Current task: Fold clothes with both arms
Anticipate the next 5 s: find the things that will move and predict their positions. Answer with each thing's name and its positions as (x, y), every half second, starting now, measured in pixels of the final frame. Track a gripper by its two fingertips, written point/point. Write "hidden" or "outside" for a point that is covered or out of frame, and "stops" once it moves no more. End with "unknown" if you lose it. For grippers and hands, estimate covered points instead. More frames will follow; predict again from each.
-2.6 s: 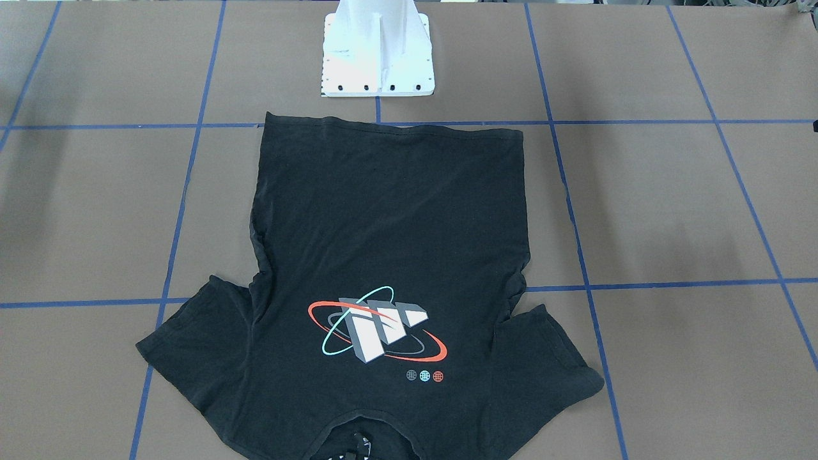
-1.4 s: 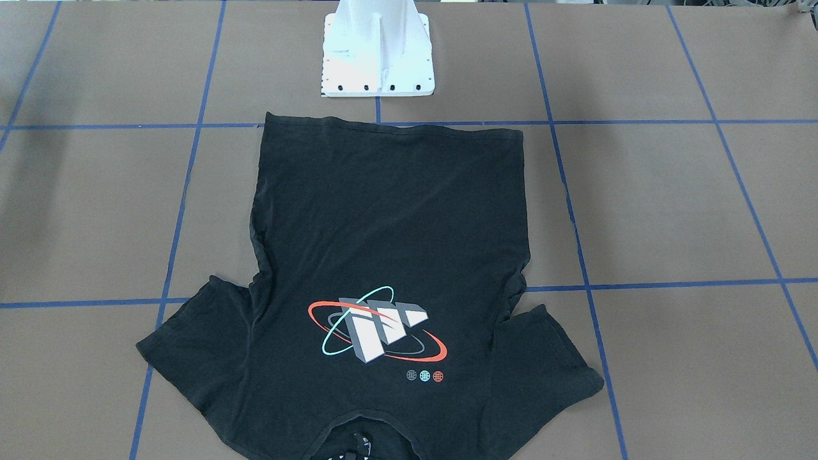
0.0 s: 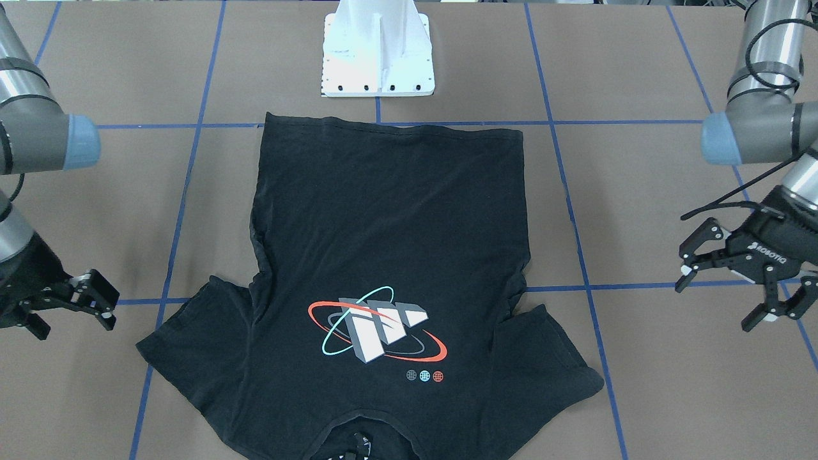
robot's left gripper: (744, 324)/(681, 289) (719, 347)/(657, 312) (716, 347)/(655, 313) (716, 347)/(655, 313) (716, 347)/(655, 313) (715, 347)/(654, 313) (715, 347)/(654, 313) (715, 348)/(653, 313) (715, 348)/(654, 313) (714, 347)/(653, 313) (687, 341)/(630, 314)
robot's right gripper: (106, 325)/(44, 334) (153, 340)/(102, 346) (159, 345)/(114, 348) (154, 349)/(128, 352) (148, 354)/(147, 354) (170, 360)/(169, 360) (229, 366)/(228, 365) (281, 364)/(281, 364) (300, 356)/(299, 356) (315, 354)/(278, 346) (234, 338)/(178, 335)

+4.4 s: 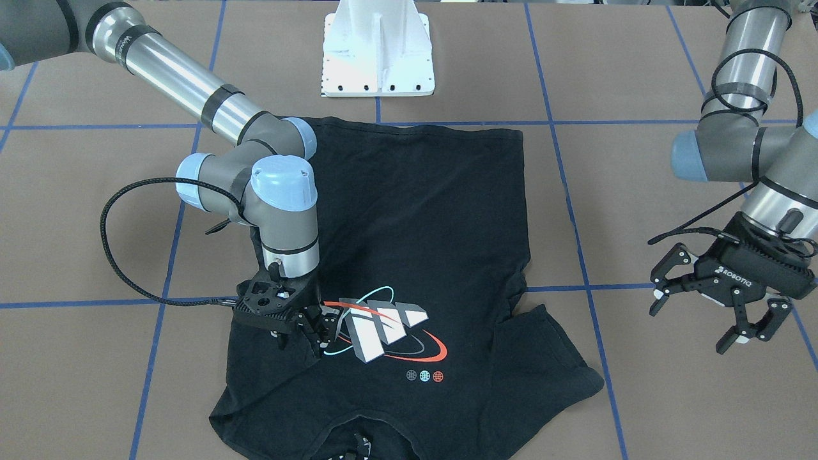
robot's left gripper: (715, 347)/(654, 313) (691, 341)/(634, 312) (670, 362)/(612, 343) (652, 405)/(593, 391) (634, 412)/(578, 400) (627, 400)/(574, 387) (624, 388)/(576, 376) (602, 381)/(574, 374) (588, 377)/(574, 373) (581, 370)/(580, 370) (550, 362)/(549, 362)
robot's right gripper: (315, 355)/(286, 349) (256, 342)/(201, 337) (122, 316)/(60, 322) (14, 282)/outside outside stops

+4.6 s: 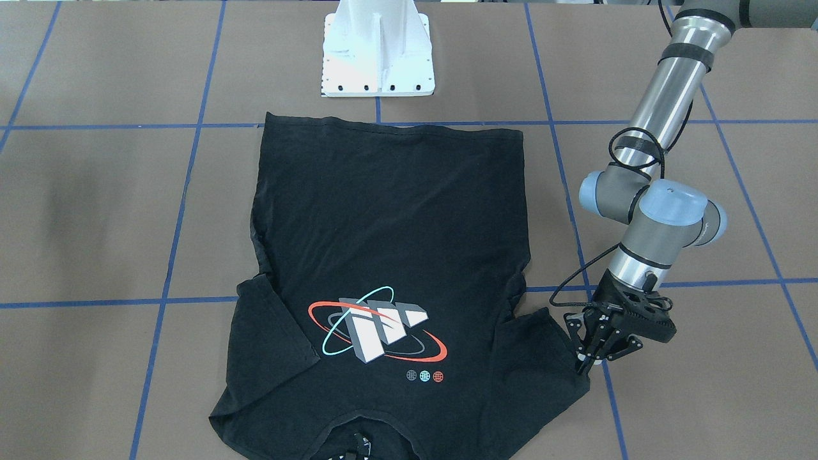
robot's left gripper: (581, 370)/(580, 370) (542, 359)/(541, 359) (459, 344)/(458, 344) (455, 347)/(439, 349) (497, 308)/(445, 300) (527, 222)/(476, 202) (549, 192)/(501, 173) (559, 166)/(517, 151) (548, 149)/(509, 138) (532, 134)/(496, 126) (519, 132)/(499, 129)
robot's right gripper: outside outside outside outside (17, 259)/outside (99, 206)/(43, 213) (190, 163)/(141, 167) (235, 125)/(190, 127) (246, 116)/(202, 119) stops

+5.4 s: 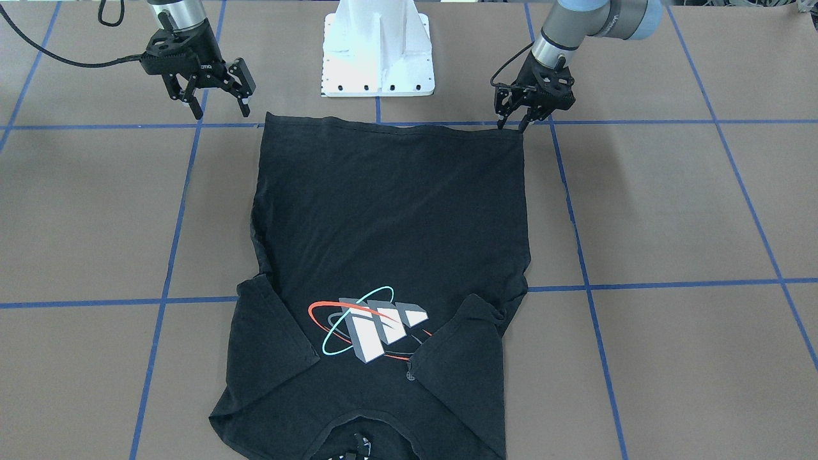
robot's right gripper: (246, 117)/(203, 120) (246, 118)/(203, 120) (246, 118)/(203, 120) (246, 119)/(202, 121) (245, 121)/(201, 123) (265, 127)/(225, 128) (277, 121)/(246, 122) (274, 117)/(255, 117) (274, 114)/(258, 114) (281, 114)/(268, 114) (272, 118)/(264, 118)

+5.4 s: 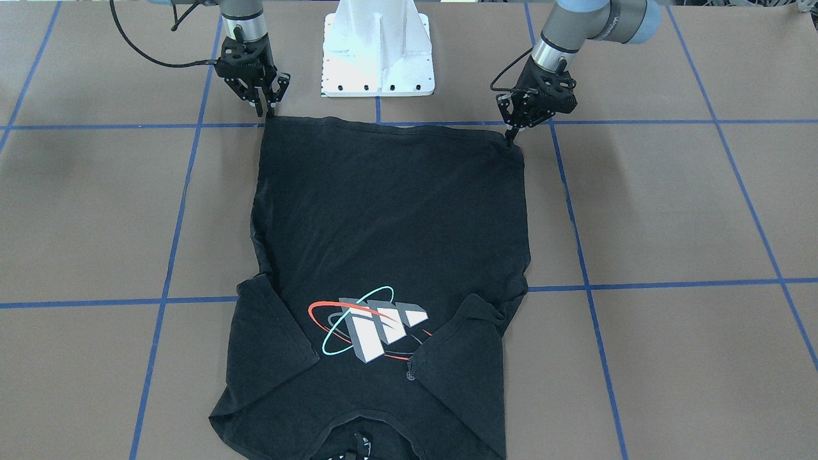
black printed T-shirt: (380, 296) (380, 296) (380, 296) (378, 265) (377, 222) (375, 179) (369, 195) (364, 216) (362, 221) (359, 226) (358, 230)
robot's left gripper: (509, 140)/(508, 140) (509, 140)/(508, 140) (508, 139)/(507, 139) (514, 137)/(514, 136) (524, 103)/(523, 103) (501, 1)/(501, 1) (489, 61)/(489, 60) (504, 145)/(504, 144) (511, 189)/(510, 189) (507, 246)/(506, 246) (500, 282)/(500, 282)
robot's right gripper: (273, 118)/(262, 117) (281, 119)/(273, 119) (276, 122)/(275, 122) (266, 120)/(265, 120) (277, 61)/(276, 61) outside (262, 24)/(260, 24) (231, 90)/(230, 90) (205, 139)/(204, 138) (193, 185)/(192, 184) (197, 216)/(196, 216)

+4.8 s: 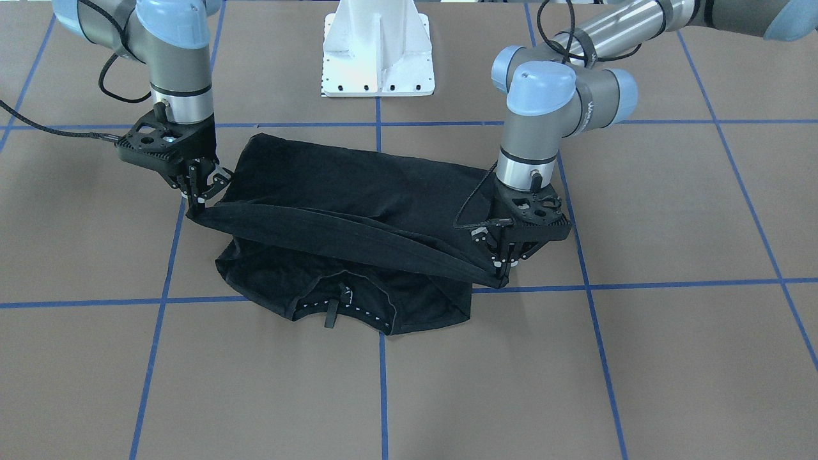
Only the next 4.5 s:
robot's left gripper: (504, 275)/(503, 275) (495, 290)/(494, 290) (497, 307)/(496, 307) (495, 314)/(489, 314) (519, 286)/(478, 275) (536, 236)/(492, 217) (542, 209)/(504, 188) (515, 189)/(483, 171) (499, 185)/(485, 176) (495, 184)/(494, 183)
robot's right gripper: (198, 210)/(197, 209) (191, 225)/(189, 225) (182, 237)/(181, 237) (192, 243)/(185, 241) (217, 237)/(171, 227) (224, 226)/(171, 221) (217, 198)/(164, 202) (213, 192)/(160, 196) stops

